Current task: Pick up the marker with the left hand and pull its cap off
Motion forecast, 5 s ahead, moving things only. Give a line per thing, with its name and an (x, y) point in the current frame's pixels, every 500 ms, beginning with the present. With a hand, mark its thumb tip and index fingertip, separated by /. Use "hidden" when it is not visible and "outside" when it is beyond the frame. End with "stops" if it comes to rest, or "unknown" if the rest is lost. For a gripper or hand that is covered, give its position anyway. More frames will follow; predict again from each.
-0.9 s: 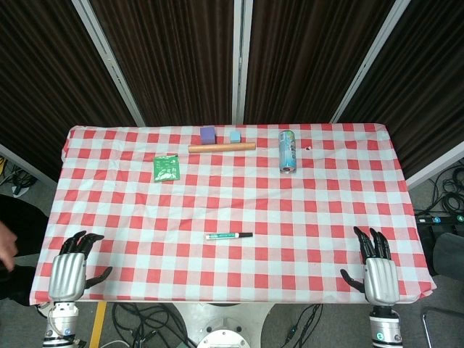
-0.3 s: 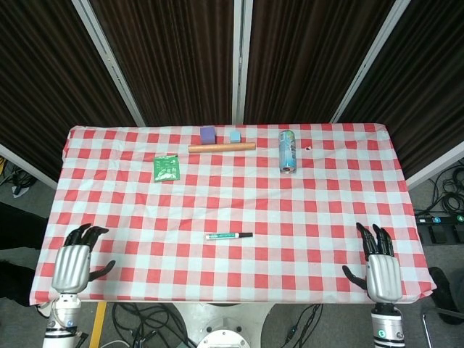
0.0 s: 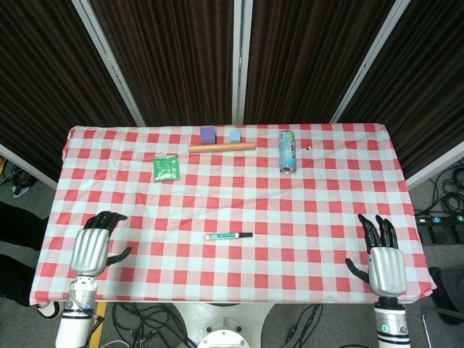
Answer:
green and white marker: (225, 236) (225, 236) (225, 236) (225, 236) (225, 236) (226, 235) (228, 233) (241, 227) (250, 224) stops
black marker cap: (246, 235) (246, 235) (246, 235) (246, 235) (246, 235) (246, 233) (247, 228) (262, 221) (272, 219) stops
left robot hand: (130, 248)/(127, 217) (194, 238)/(196, 217) (219, 244)/(220, 228) (218, 243)/(220, 229) (216, 242)/(219, 230) (216, 241)/(218, 231) (218, 239)/(220, 231) (231, 233)/(232, 225) (240, 231)/(239, 223) stops
right robot hand: (347, 259)/(359, 215) (353, 256)/(366, 211) (352, 256)/(364, 211) (351, 258)/(364, 213) (351, 259)/(364, 215) (352, 260)/(365, 215) (352, 260)/(364, 215) (333, 249)/(334, 209) (284, 226)/(276, 199) (275, 226)/(269, 208) (270, 226)/(266, 215)

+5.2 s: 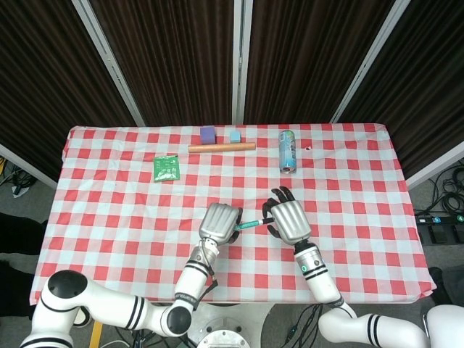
green and white marker: (248, 225) (248, 226) (247, 228) (243, 226) (231, 223) (220, 223) (217, 223) (216, 222) (216, 228) stops
black marker cap: (270, 220) (271, 222) (272, 223) (276, 224) (288, 225) (295, 221) (298, 216) stops
left robot hand: (239, 231)/(238, 223) (239, 234)/(238, 225) (237, 234)/(237, 225) (233, 233)/(233, 225) (221, 230)/(220, 222) (211, 230)/(210, 222) (208, 231)/(207, 223) (207, 230)/(206, 221) (197, 228)/(201, 205) (164, 224)/(162, 194) (103, 270)/(94, 238)
right robot hand: (268, 225)/(265, 217) (266, 224)/(264, 219) (267, 225)/(266, 220) (272, 227)/(271, 221) (286, 229)/(284, 223) (293, 227)/(290, 216) (294, 226)/(289, 204) (315, 223)/(314, 195) (330, 234)/(332, 204) (337, 255)/(341, 220) (344, 282)/(346, 242)

